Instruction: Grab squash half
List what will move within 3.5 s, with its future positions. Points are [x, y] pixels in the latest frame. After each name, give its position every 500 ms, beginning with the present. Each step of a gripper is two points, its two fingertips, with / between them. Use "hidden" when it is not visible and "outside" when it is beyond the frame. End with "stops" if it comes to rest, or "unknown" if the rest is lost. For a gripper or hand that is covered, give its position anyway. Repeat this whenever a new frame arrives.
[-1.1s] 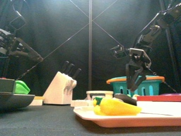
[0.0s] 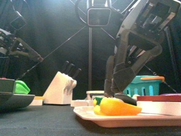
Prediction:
yellow squash half: [115, 107] [115, 107] [115, 107] [115, 107] [115, 107] [115, 107] [113, 104] [110, 101]
right gripper: [116, 93]/[107, 97] [119, 95]/[111, 99] [120, 102]/[111, 103] [120, 102]/[110, 103] [120, 102]/[110, 103] [121, 103]/[109, 103] [120, 114]/[108, 105] [113, 112]/[106, 104]

